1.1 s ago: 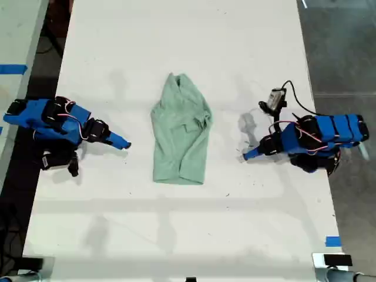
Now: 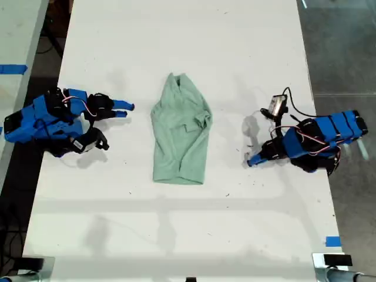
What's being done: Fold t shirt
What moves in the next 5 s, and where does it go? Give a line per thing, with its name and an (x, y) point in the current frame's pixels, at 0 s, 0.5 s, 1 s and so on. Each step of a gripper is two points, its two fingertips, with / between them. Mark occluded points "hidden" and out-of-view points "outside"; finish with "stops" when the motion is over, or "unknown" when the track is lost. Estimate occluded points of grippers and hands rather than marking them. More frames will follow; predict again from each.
light green t-shirt: (181, 132) (181, 132) (181, 132) (181, 132) (181, 132) (181, 132) (180, 131) (179, 130) (182, 109) stops
robot's left gripper: (129, 114)/(133, 111) (127, 144)/(128, 142) (121, 135)/(112, 118) (162, 164)/(171, 167) (159, 168)/(167, 170) (158, 174)/(167, 178) (162, 173)/(163, 174) (162, 166)/(163, 166) (165, 92)/(165, 92) (165, 87)/(175, 85) (131, 62)/(134, 60)
robot's right gripper: (255, 163)/(251, 163) (256, 152)/(255, 152) (237, 144)/(235, 144) (219, 158)/(216, 159) (215, 164)/(204, 168) (209, 167)/(196, 170) (201, 173)/(190, 176) (198, 162)/(197, 162) (197, 89)/(196, 89) (209, 97)/(191, 95) (234, 87)/(217, 85)

